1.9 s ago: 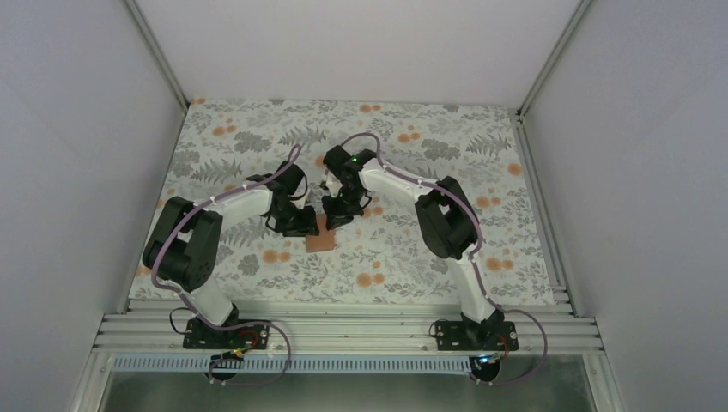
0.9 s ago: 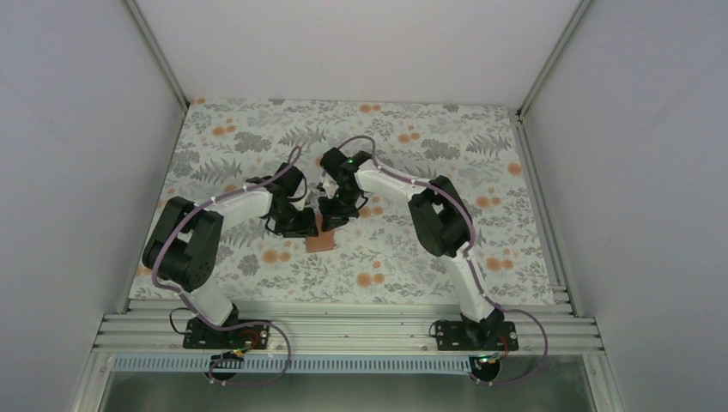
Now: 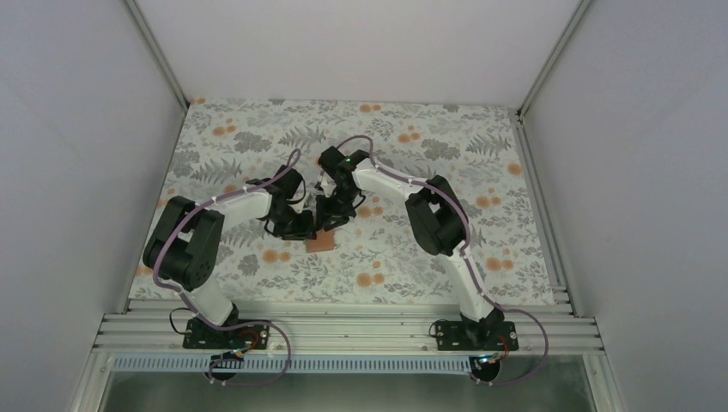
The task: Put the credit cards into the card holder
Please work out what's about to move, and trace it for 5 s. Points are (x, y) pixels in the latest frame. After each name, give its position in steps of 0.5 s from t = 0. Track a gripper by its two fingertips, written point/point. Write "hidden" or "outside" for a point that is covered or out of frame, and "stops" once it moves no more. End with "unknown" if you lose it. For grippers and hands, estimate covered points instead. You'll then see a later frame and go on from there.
robot's left gripper: (305, 238)/(316, 238) (306, 239)/(316, 238) (308, 233)/(319, 232) (312, 234)/(322, 233) (317, 230)/(326, 228) (318, 228)/(327, 227) (318, 219)/(327, 218) (323, 222)/(330, 221) (327, 218)/(331, 218) stops
robot's right gripper: (317, 229)/(325, 230) (319, 230)/(323, 230) (314, 229)/(321, 231) (316, 226)/(324, 228) (320, 223)/(329, 225) (319, 219)/(327, 221) (322, 211)/(330, 214) (329, 215)/(335, 218) (331, 220)/(338, 222) (332, 224)/(339, 227) (335, 227)/(339, 229)

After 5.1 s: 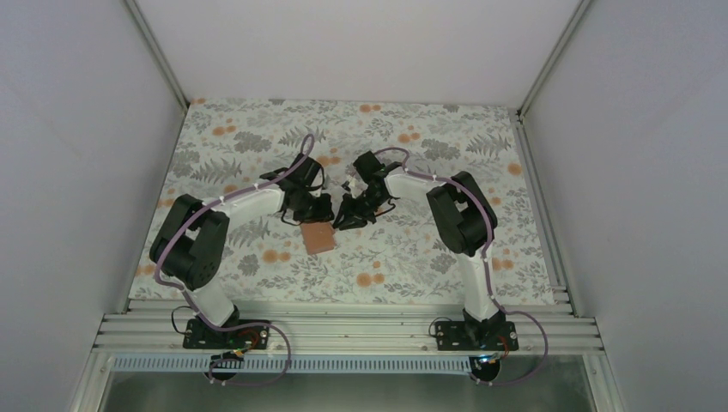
robot's left gripper: (329, 218)/(334, 217) (327, 220)/(333, 220) (329, 222)/(333, 221) (329, 222)/(330, 222) (326, 224)/(326, 224) (325, 225)/(325, 225) (321, 226)/(322, 226) stops
robot's right gripper: (335, 227)/(339, 229) (335, 227)/(339, 229) (334, 227)/(339, 229) (333, 226)/(338, 228) (326, 234)/(327, 235) (325, 241)/(326, 241) (325, 241)/(326, 241) (325, 240)/(326, 241) (325, 233)/(326, 233) stops

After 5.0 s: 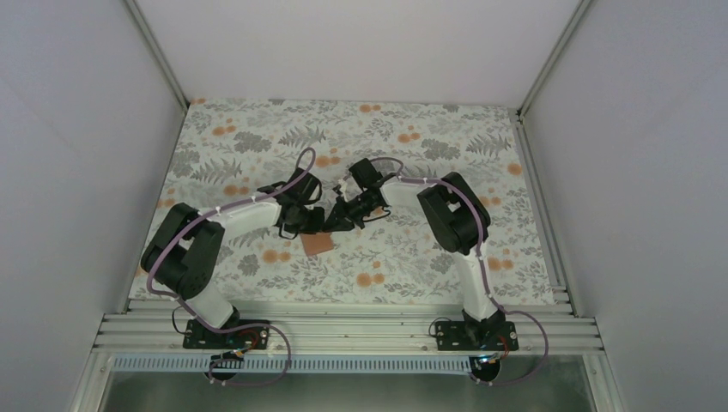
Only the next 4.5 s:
robot's left gripper: (318, 228)/(319, 228) (315, 229)/(320, 229) (319, 220)/(320, 220) (317, 239)/(317, 239) (311, 224)/(315, 224) (268, 171)/(300, 170) (220, 166)/(252, 166) (219, 182)/(246, 182) (219, 173)/(255, 176) (220, 173)/(256, 176)
robot's right gripper: (323, 230)/(324, 231) (324, 232)/(325, 233) (324, 233)/(325, 233) (323, 233)/(324, 233) (323, 232)/(324, 232) (312, 175)/(336, 177) (413, 132)/(448, 136) (440, 178)/(474, 178) (447, 179)/(480, 178) (447, 176)/(480, 174)

